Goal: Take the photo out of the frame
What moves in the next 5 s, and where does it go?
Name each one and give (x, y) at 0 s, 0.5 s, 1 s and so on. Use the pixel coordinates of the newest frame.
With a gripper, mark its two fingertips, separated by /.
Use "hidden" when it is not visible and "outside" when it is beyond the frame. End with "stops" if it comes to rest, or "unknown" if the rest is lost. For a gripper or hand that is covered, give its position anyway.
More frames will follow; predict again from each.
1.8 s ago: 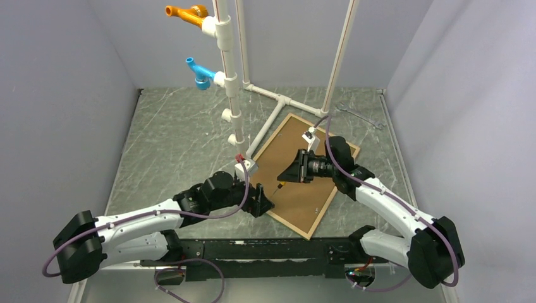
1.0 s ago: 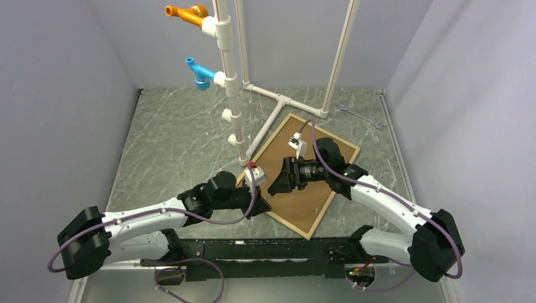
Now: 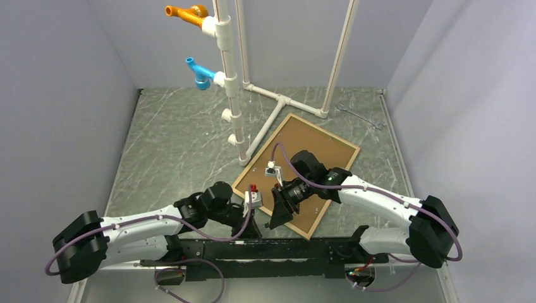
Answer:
orange-handled screwdriver: (271, 222) (271, 223) (287, 195) (336, 177) (338, 177) (338, 179) (338, 182) (339, 167) (341, 160) (336, 154) (334, 150)
robot's left gripper: (261, 237)/(261, 237) (259, 235)/(259, 236) (243, 196)/(257, 210) (253, 202)/(267, 213) (265, 208)/(278, 216) (268, 206)/(281, 214) (268, 206)/(282, 213) (268, 205)/(282, 213) (268, 207)/(282, 215) stops
robot's right gripper: (269, 227)/(271, 223) (269, 226)/(270, 224) (286, 194)/(289, 194) (335, 171)/(338, 173) (340, 173)/(343, 175) (341, 174)/(344, 176) (340, 175)/(343, 177) (338, 159)/(341, 161) (339, 153)/(342, 155) (330, 148)/(332, 150) (330, 143)/(331, 145)

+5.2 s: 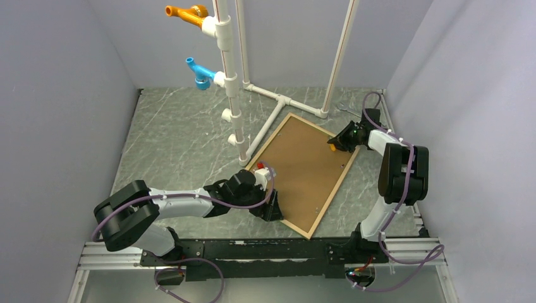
orange-handled screwdriver: (333, 148) (336, 149) (339, 152) (339, 151) (338, 146) (338, 147) (339, 148) (332, 156) (318, 169) (340, 181) (369, 191)
robot's left gripper: (270, 210)/(283, 217) (271, 209)/(284, 217) (272, 209)/(285, 217) (272, 209)/(285, 217) (272, 209)/(285, 217) (272, 209)/(285, 217) (272, 209)/(285, 217) (272, 209)/(285, 217) (265, 200)/(279, 208) (238, 199)/(255, 205) (234, 200)/(252, 205)
robot's right gripper: (330, 143)/(332, 145) (333, 144)/(335, 147) (338, 149)/(340, 151) (338, 148)/(340, 151) (335, 142)/(336, 145) (336, 143)/(337, 146) (337, 145)/(339, 147) (340, 148)/(342, 151) (313, 165)/(316, 166) (332, 167)/(336, 168) (387, 194)/(389, 197)

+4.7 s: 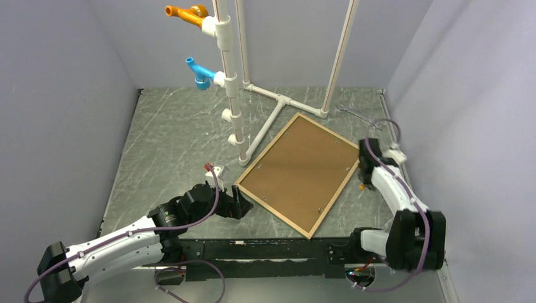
orange-handled screwdriver: (363, 186) (375, 196) (383, 204) stops
robot's left gripper: (234, 199)/(252, 204) (234, 201)/(252, 206) (233, 199)/(252, 204) (233, 198)/(252, 203) (235, 200)/(254, 205) (240, 199)/(258, 204) (241, 198)/(259, 204) (248, 199)/(264, 207) (276, 201)/(290, 219) (294, 217)/(301, 244) (297, 221)/(301, 247)
robot's right gripper: (369, 182)/(371, 184) (393, 200)/(395, 203) (389, 204)/(390, 207) (385, 198)/(390, 210) (384, 188)/(394, 209) (348, 169)/(367, 185) (332, 179)/(347, 188) (336, 187)/(342, 192) (339, 189)/(341, 191) (335, 190)/(338, 192) (335, 191)/(337, 193)

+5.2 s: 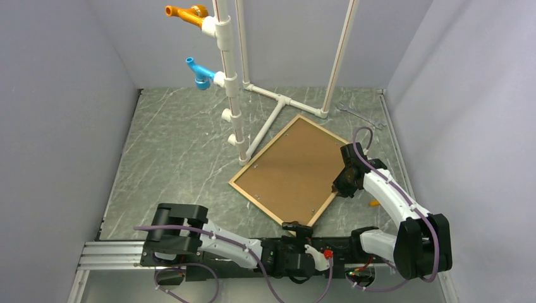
green wooden picture frame: (299, 172) (298, 172) (296, 169) (295, 166) (295, 166) (295, 166) (297, 165) (299, 163) (294, 145) (290, 143) (289, 149)
brown backing board: (299, 172) (298, 172) (296, 169) (294, 165) (294, 165) (295, 165) (296, 163) (297, 161) hidden hidden hidden
robot's left gripper: (297, 222)/(299, 246) (297, 228)/(297, 235) (297, 224)/(298, 228) (296, 217)/(297, 221) (294, 215)/(296, 221) (287, 202)/(299, 228) (289, 202)/(295, 215) (287, 199)/(290, 205) (268, 181)/(273, 186) (259, 175)/(263, 180) (263, 174)/(267, 179)
robot's right gripper: (334, 191)/(337, 193) (335, 189)/(337, 191) (329, 169)/(349, 183) (323, 160)/(339, 172) (322, 159)/(325, 163) (323, 161)/(327, 165) (325, 161)/(328, 165) (324, 151)/(333, 161) (348, 129)/(366, 142) (343, 137)/(361, 149) (342, 140)/(360, 153)

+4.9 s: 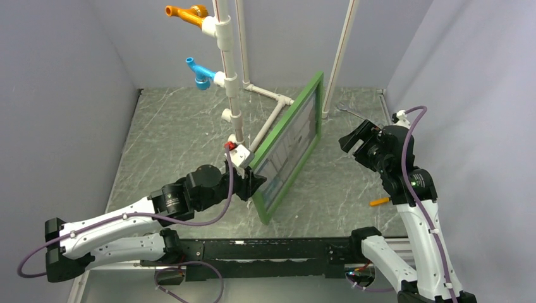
green wooden picture frame: (288, 148) (300, 157) (301, 161) (306, 172) (309, 178) (309, 185) (307, 185) (308, 184) (309, 178) (309, 168) (308, 162)
photo of person with balloons: (288, 150) (300, 158) (300, 161) (300, 167) (302, 171) stops
robot's left gripper: (262, 174)/(267, 178) (269, 179)/(273, 183) (259, 176)/(262, 176) (261, 186)/(263, 185) (263, 192)/(264, 190) (258, 201)/(263, 195) (250, 201)/(260, 195) (247, 202)/(258, 197) (249, 196)/(258, 194) (249, 189)/(259, 192) (240, 175)/(253, 185)
robot's right gripper: (342, 139)/(360, 152) (342, 141)/(360, 154) (343, 142)/(362, 155) (342, 144)/(361, 157) (341, 148)/(360, 160) (339, 151)/(358, 163) (337, 168)/(357, 183) (342, 186)/(355, 201) (348, 188)/(351, 191) (351, 184)/(353, 188) (353, 173)/(357, 175)

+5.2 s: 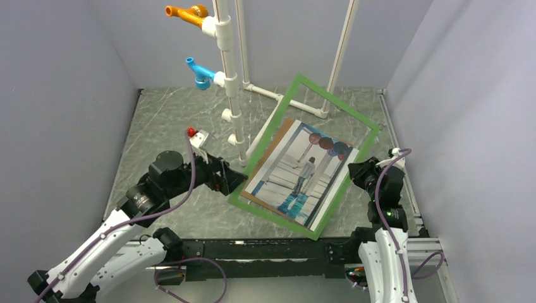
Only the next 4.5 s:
green wooden picture frame: (306, 158) (300, 156) (282, 156) (239, 146) (176, 138) (129, 143) (138, 139) (162, 131) (166, 120) (170, 122)
robot's left gripper: (230, 164)/(247, 175) (250, 158)/(264, 166) (257, 167)/(259, 170) (207, 169)/(211, 174) (152, 178)/(157, 182) (114, 190)/(119, 194) (128, 176)/(134, 177) (162, 149)/(169, 150) (155, 128)/(160, 127) (156, 128)/(159, 125)
robot's right gripper: (352, 165)/(355, 167) (347, 156)/(351, 157) (340, 152)/(354, 154) (359, 139)/(382, 147) (357, 140)/(378, 150) (354, 141)/(374, 152) (353, 142)/(373, 152) (352, 143)/(373, 153) (351, 145)/(371, 156) (348, 146)/(368, 156)

